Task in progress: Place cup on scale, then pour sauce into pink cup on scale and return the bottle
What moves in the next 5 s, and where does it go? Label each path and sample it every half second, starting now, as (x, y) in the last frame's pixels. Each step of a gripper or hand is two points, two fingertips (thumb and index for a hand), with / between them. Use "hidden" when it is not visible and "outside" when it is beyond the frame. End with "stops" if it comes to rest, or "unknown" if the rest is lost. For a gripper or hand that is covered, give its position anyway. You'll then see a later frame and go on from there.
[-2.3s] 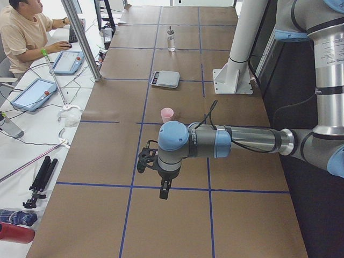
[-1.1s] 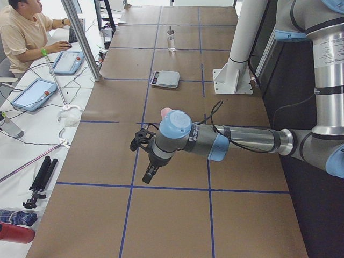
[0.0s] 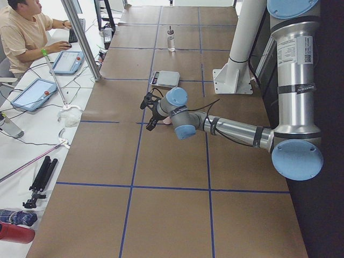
pink cup: (167, 116) (167, 116) (167, 116) (167, 115) (168, 111) (169, 96) (169, 81) (170, 67) (169, 69) (168, 71) (168, 72)
left gripper: (149, 131)/(151, 126) (157, 128)/(160, 125) (160, 122)/(163, 120) (164, 119)/(166, 117) (168, 116)/(169, 113) (169, 100)/(170, 97) (169, 84)/(170, 81) (170, 70)/(171, 67) (169, 72)/(170, 69) (168, 75)/(169, 72) (163, 73)/(164, 70)
hand on the left: (67, 43)/(71, 45) (67, 43)/(71, 45) (67, 43)/(71, 45) (67, 43)/(71, 45) (66, 43)/(71, 45) (59, 40)/(63, 42) (52, 37)/(56, 39) (46, 35)/(49, 37) (44, 38)/(47, 41) (42, 42)/(44, 45) (41, 45)/(45, 48)
hand on the right: (70, 27)/(73, 25) (70, 26)/(73, 25) (70, 26)/(73, 25) (70, 26)/(73, 25) (70, 26)/(73, 25) (70, 26)/(73, 25) (70, 26)/(73, 24) (69, 26)/(72, 25) (57, 34)/(61, 34) (45, 41)/(50, 43) (42, 44)/(46, 47)

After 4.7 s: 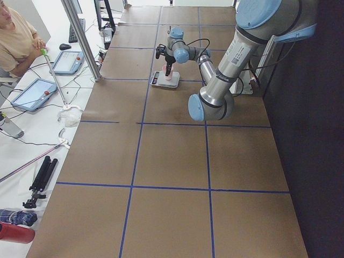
left gripper: (167, 76)/(168, 73) (160, 71)/(161, 69) (144, 99)/(143, 95) (126, 130)/(124, 125) (138, 162)/(136, 158) (147, 184)/(145, 180) (147, 183)/(145, 179) (147, 182)/(145, 178) (147, 181)/(144, 177) stops
right gripper: outside outside outside (178, 6)/(177, 4) (179, 14)/(178, 12) (179, 24)/(178, 21) (178, 34)/(177, 29) (175, 37)/(174, 31) (173, 39)/(171, 33) (170, 42)/(169, 35) (170, 41)/(168, 36)
hand on the left: (41, 43)/(44, 47) (41, 46)/(45, 49) (41, 48)/(46, 50) (41, 48)/(46, 50) (40, 49)/(44, 51) (39, 49)/(43, 51) (38, 49)/(42, 50) (39, 51)/(44, 52) (41, 53)/(45, 54) (42, 55)/(47, 57) (41, 46)/(45, 49)
hand on the right: (41, 44)/(45, 46) (42, 45)/(47, 47) (42, 45)/(47, 47) (42, 46)/(47, 47) (42, 45)/(46, 47) (41, 44)/(46, 45) (43, 43)/(49, 40) (44, 44)/(50, 42) (46, 45)/(52, 45) stops

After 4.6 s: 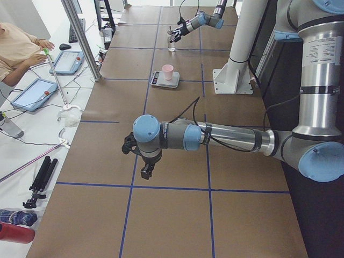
clear glass sauce bottle: (171, 40) (171, 40) (171, 40) (170, 40) (170, 39) (167, 38) (164, 37) (163, 36) (161, 36) (159, 39) (157, 45)
left gripper: (146, 180)/(144, 175) (146, 179)/(144, 175) (146, 178)/(144, 174) (147, 178)/(144, 174) (147, 178)/(144, 174) (147, 179)/(144, 174) (147, 179)/(144, 175) (148, 181)/(145, 177) (150, 185)/(148, 181) stops
right gripper: (170, 42)/(168, 35) (170, 41)/(168, 36) (169, 41)/(168, 37) (168, 40)/(168, 36) (167, 39)/(167, 35) (165, 38)/(164, 34) (162, 38)/(162, 34) (161, 38)/(160, 33) (159, 40)/(159, 33) (158, 44)/(157, 36) (157, 50)/(155, 42)
hand on the left: (42, 55)/(47, 57) (41, 45)/(45, 48) (39, 35)/(43, 39) (39, 35)/(43, 39) (39, 35)/(42, 39) (33, 35)/(36, 39) (28, 35)/(31, 39) (27, 36)/(30, 39) stops
hand on the right: (47, 47)/(53, 48) (47, 44)/(52, 46) (46, 41)/(51, 43) (44, 40)/(48, 42) (41, 39)/(44, 41) (37, 37)/(37, 38) (32, 36)/(29, 35) stops

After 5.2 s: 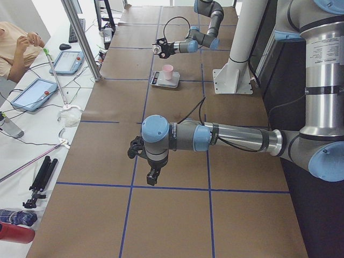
hand on the right: (31, 38)/(28, 36) (31, 36)/(27, 34) (30, 36)/(27, 34) (30, 36)/(26, 34) (29, 36)/(25, 35) (29, 37)/(24, 36) (28, 37)/(24, 36) (28, 37)/(23, 35) (27, 37)/(22, 35) (26, 36)/(20, 34) (25, 36)/(19, 34)

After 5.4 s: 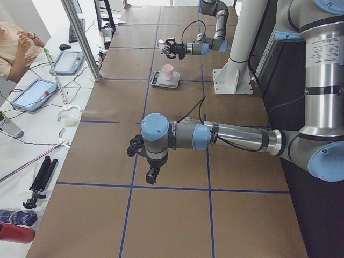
clear glass sauce bottle: (163, 47) (165, 50) (167, 53) (165, 51) (167, 47) (169, 42) stops
right gripper: (162, 52)/(161, 43) (163, 54)/(162, 46) (164, 55)/(163, 49) (163, 52)/(162, 46) (165, 47)/(164, 42) (166, 43)/(166, 38) stops
hand on the right: (24, 35)/(18, 33) (24, 36)/(19, 34) (25, 36)/(19, 34) (24, 35)/(18, 33) (26, 36)/(21, 33) (27, 36)/(24, 33) (27, 36)/(24, 33) (26, 36)/(22, 34) (26, 35)/(22, 33) stops

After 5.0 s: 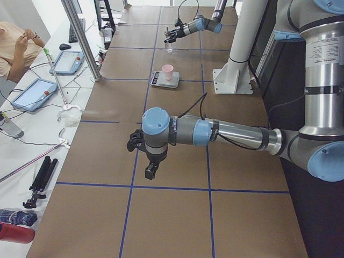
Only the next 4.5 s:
right gripper: (166, 42)/(165, 38) (166, 42)/(165, 38) (166, 42)/(165, 38) (166, 43)/(165, 38) (166, 43)/(166, 38) (166, 43)/(166, 38) (167, 43)/(166, 38) (169, 43)/(166, 36) (172, 42)/(170, 35) (175, 41)/(174, 34)

